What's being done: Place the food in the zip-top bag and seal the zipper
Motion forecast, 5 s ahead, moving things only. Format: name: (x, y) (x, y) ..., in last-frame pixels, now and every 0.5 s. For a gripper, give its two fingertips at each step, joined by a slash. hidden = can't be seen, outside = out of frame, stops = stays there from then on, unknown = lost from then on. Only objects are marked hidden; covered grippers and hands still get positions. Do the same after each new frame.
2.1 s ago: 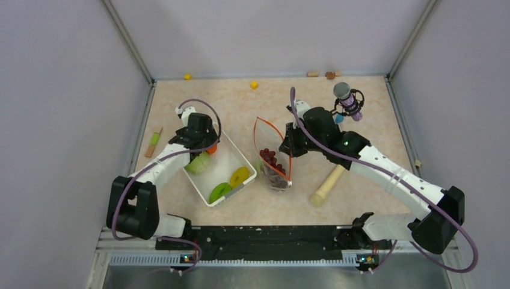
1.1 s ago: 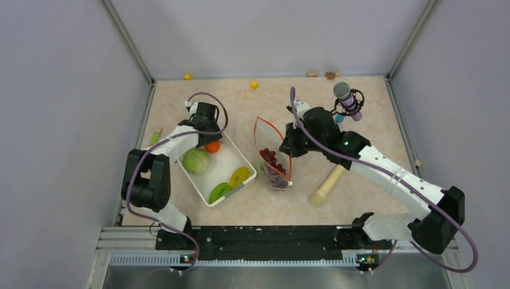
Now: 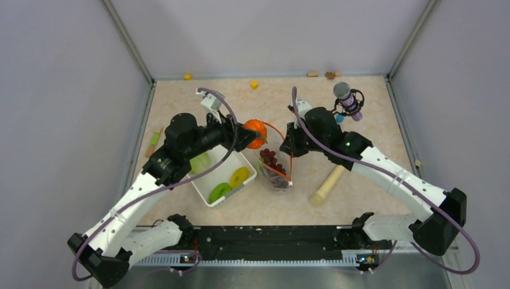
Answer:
clear zip-top bag with orange zipper: (274, 156) (274, 156) (270, 156) (271, 156) (271, 156) (269, 154) (267, 150) (268, 144) (270, 137) (274, 143) (276, 148)
orange toy pumpkin: (254, 133) (265, 139) (258, 133) (265, 138) (269, 149) (266, 148) (262, 146) (264, 138) (265, 130) (269, 138) (269, 144)
dark red toy grapes: (272, 162) (273, 163) (270, 159) (273, 158) (273, 161) (272, 164) (271, 163) (273, 155) (274, 147) (280, 151) (282, 155)
dark round toy fruit: (277, 179) (276, 178) (267, 173) (269, 174) (270, 174) (270, 175) (271, 175) (272, 170) (273, 166) (285, 169) (292, 172)
left gripper: (251, 144)/(257, 132) (264, 149)/(271, 138) (258, 143)/(266, 129) (262, 141)/(272, 130) (259, 140)/(273, 128) (253, 144)/(262, 128) (247, 148)/(251, 131) (248, 141)/(251, 129) (249, 134)/(252, 126) (254, 139)/(258, 128) (236, 154)/(245, 141)
right gripper: (283, 148)/(286, 151) (283, 148)/(286, 151) (283, 147)/(286, 151) (284, 146)/(288, 149) (283, 146)/(286, 149) (278, 144)/(281, 148) (273, 140)/(276, 143) (278, 133)/(282, 136) (284, 126)/(287, 130) (287, 129)/(290, 132) (286, 132)/(290, 135)

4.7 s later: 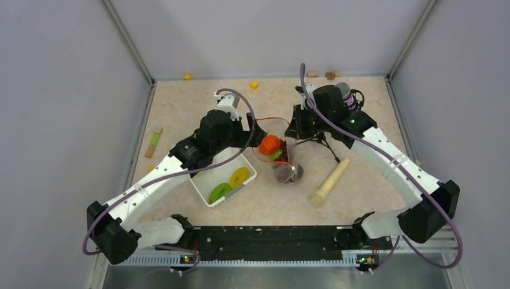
yellow toy starfruit: (239, 176) (239, 176) (239, 176) (242, 174) (244, 172) (244, 171) (244, 171) (240, 174) (235, 164) (248, 162) (268, 164)
pale green toy cabbage: hidden (200, 164) (194, 159) hidden hidden hidden (199, 154) hidden hidden hidden hidden
left gripper: (257, 145)/(261, 129) (223, 160)/(235, 148) (216, 182)/(229, 174) (217, 183)/(232, 175) (217, 184)/(236, 177) (225, 180)/(241, 174) (234, 175)/(247, 169) (232, 175)/(247, 172) (228, 165)/(242, 161) (241, 157)/(256, 150) (260, 150)/(276, 140)

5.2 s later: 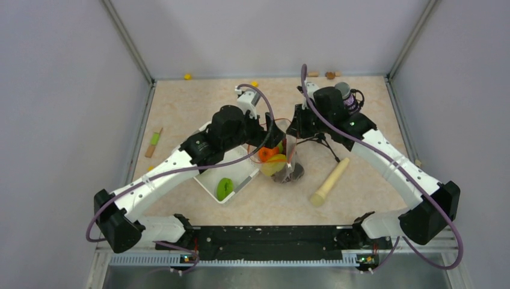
pale green toy cabbage: hidden hidden (200, 164) (201, 164) (201, 164) (202, 164) (203, 164) (203, 164) (200, 163) (206, 157) (229, 133)
left gripper: (266, 148)/(283, 137) (232, 156)/(250, 145) (199, 164)/(217, 154) (194, 164)/(213, 154) (194, 163)/(214, 154) (194, 162)/(215, 153) (194, 161)/(216, 153) (194, 161)/(218, 153) (193, 161)/(214, 156) (199, 156)/(215, 149) (220, 143)/(234, 130)

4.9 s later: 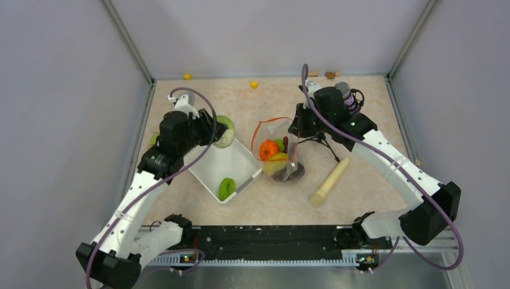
pale green toy cabbage: (221, 132) (264, 139) (276, 138) (276, 140) (272, 148) stops
green toy starfruit: (227, 188) (227, 188) (227, 188) (227, 188) (227, 188) (227, 188) (227, 190) (225, 192) (225, 191) (226, 181) (239, 155)
dark round toy fruit: (296, 172) (298, 170) (300, 169) (300, 168) (303, 167) stops
left gripper: (211, 141)/(226, 128) (257, 148)/(270, 137) (268, 146)/(281, 135) (267, 146)/(285, 138) (265, 148)/(286, 142) (235, 170)/(252, 164) (220, 186)/(239, 181) (215, 189)/(236, 186) (216, 189)/(235, 187) (218, 178)/(233, 175) (232, 157)/(244, 149)

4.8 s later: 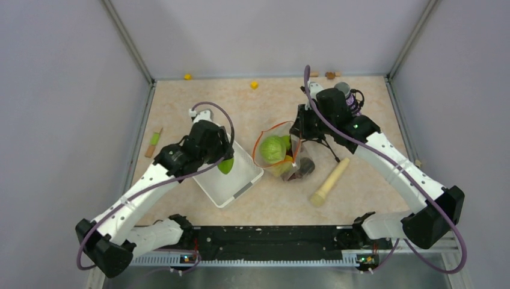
pale green toy cabbage: (273, 148) (273, 151) (274, 151) (274, 151) (274, 152) (274, 152) (274, 152) (273, 151) (284, 146) (291, 145) (294, 145)
green toy starfruit: (226, 162) (266, 141) (274, 144) (282, 146) (288, 149) (287, 150) (287, 151) (286, 150) (287, 161) (287, 167) (290, 166)
dark red toy grapes: (291, 164) (292, 166) (293, 167) (294, 168) (295, 169) (295, 169) (295, 169) (293, 170) (283, 172) (278, 172) (279, 172)
left gripper: (219, 161)/(232, 155) (259, 149)/(270, 137) (267, 152)/(277, 140) (275, 155)/(285, 143) (279, 161)/(293, 147) (264, 166)/(273, 152) (255, 169)/(261, 158) (256, 166)/(260, 159) (267, 154)/(270, 148) (275, 148)/(278, 141) (276, 147)/(280, 141)
right gripper: (291, 130)/(294, 133) (291, 132)/(294, 135) (291, 132)/(294, 135) (291, 132)/(294, 136) (291, 133)/(294, 136) (291, 133)/(294, 136) (291, 133)/(294, 136) (291, 134)/(294, 137) (298, 139)/(301, 143) (301, 144)/(304, 147) (300, 136)/(308, 145)

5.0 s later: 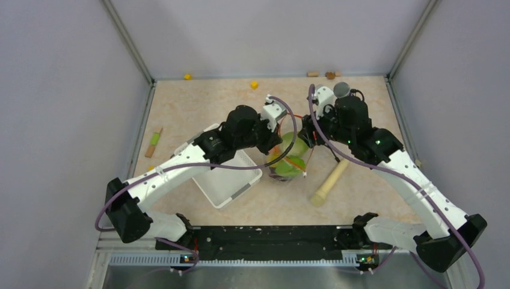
clear zip-top bag with orange zipper: (287, 149) (294, 154) (296, 158) (292, 151) (291, 148) (291, 148) (293, 156) (290, 169) (287, 173) (285, 174) (282, 174)
orange toy pumpkin: (277, 148) (283, 143) (279, 144) (289, 139) (294, 136) (295, 136) (297, 149) (292, 163) (289, 167) (288, 167) hidden
yellow toy starfruit: (275, 160) (277, 158) (278, 161) (279, 154) (279, 150) (279, 149) (275, 158) (273, 169) stops
pale green toy cabbage: (294, 144) (302, 150) (301, 152) (298, 152) (296, 152) (297, 151) (300, 161) (296, 176) (295, 180) (295, 180) (292, 177)
green toy starfruit: (290, 166) (289, 169) (292, 173) (281, 164) (276, 160) (276, 159) (279, 162) (276, 178) (276, 184) (277, 186) (272, 183)
dark red toy grapes: (279, 172) (276, 171) (276, 174) hidden hidden hidden (293, 176) (291, 190) stops
dark round toy fruit: hidden hidden hidden (288, 172) (288, 172) (288, 172) (281, 182) (274, 197) (272, 201) stops
left gripper: (276, 147)/(280, 141) (276, 147)/(281, 141) (272, 154)/(282, 146) (262, 180)/(277, 169) (261, 192)/(273, 179) (262, 185)/(269, 174) (264, 176)/(269, 169) (264, 181)/(269, 175) (263, 184)/(268, 177) (261, 184)/(267, 177) (253, 193)/(263, 181)
right gripper: (300, 136)/(308, 145) (298, 136)/(308, 145) (298, 130)/(306, 137) (301, 125)/(306, 130) (302, 124)/(306, 129) (303, 124)/(307, 129) (318, 124)/(322, 129) (309, 133)/(316, 142) (289, 146)/(297, 160) (270, 158)/(278, 177) (272, 161)/(277, 171)

